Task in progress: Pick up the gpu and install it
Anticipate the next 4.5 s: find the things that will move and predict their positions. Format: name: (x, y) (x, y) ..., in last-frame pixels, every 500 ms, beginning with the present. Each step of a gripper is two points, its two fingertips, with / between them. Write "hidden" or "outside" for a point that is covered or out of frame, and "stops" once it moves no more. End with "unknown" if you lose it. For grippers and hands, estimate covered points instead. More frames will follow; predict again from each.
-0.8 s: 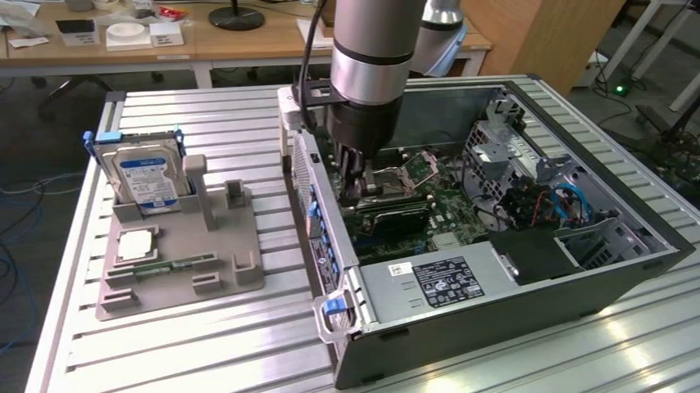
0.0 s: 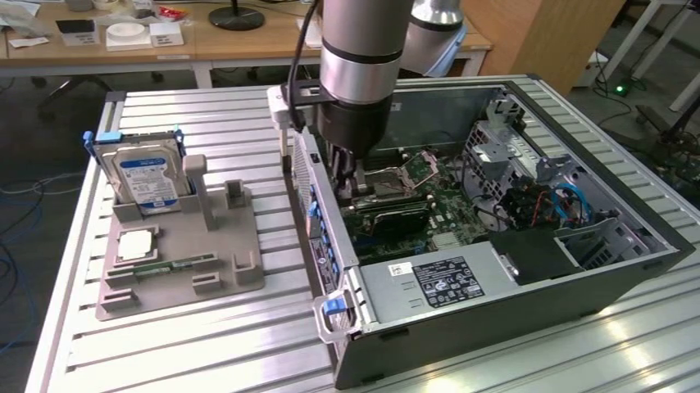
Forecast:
gripper: (340, 205)/(340, 205) (338, 206)/(339, 207) (338, 208)/(338, 208) (337, 209)/(337, 209) (343, 207)/(343, 208) (349, 206)/(349, 207) (351, 206)/(351, 207) (350, 209)/(351, 209) (350, 212)/(350, 212) (349, 216)/(349, 216)

